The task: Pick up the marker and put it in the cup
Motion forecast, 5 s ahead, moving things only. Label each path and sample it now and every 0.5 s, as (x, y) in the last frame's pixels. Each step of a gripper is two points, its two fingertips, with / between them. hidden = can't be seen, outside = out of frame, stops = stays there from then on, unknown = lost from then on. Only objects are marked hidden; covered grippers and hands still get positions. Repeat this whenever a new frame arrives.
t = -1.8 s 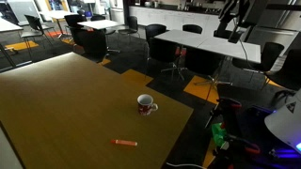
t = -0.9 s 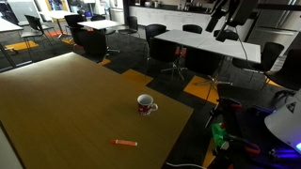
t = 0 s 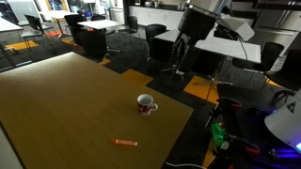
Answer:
gripper: (171, 63)/(174, 78) (160, 87)/(162, 104) (157, 90)/(159, 108) (158, 97)/(158, 114) (149, 109)/(147, 125) (141, 118)/(140, 134) (133, 120)/(130, 136) (130, 126)/(127, 142) (129, 128)/(126, 144) (125, 130)/(122, 146) (123, 137)/(122, 144)

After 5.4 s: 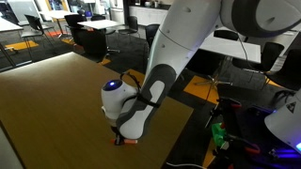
orange marker: (124, 141) (120, 133) (117, 114) (118, 104) (119, 102) (120, 94) (121, 89) hidden hidden hidden hidden
gripper: (123, 139)/(122, 143) (118, 133)/(118, 136) (113, 111)/(112, 114) (116, 102)/(114, 105) (117, 102)/(115, 104) (120, 90)/(118, 92) (120, 86)/(118, 88) (120, 79)/(118, 81) (121, 79)/(118, 80) (124, 75)/(121, 76) (133, 71)/(130, 71)

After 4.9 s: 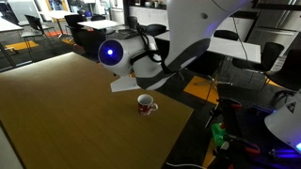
gripper: (130, 71)/(127, 72) (136, 72)/(133, 72) (137, 71)/(134, 71) (142, 74)/(139, 74) (144, 79)/(141, 79) (146, 83)/(143, 83) (147, 86)/(144, 85) (147, 89)/(143, 89) (147, 90)/(136, 89) (145, 83)/(130, 81) (155, 73)/(140, 69)

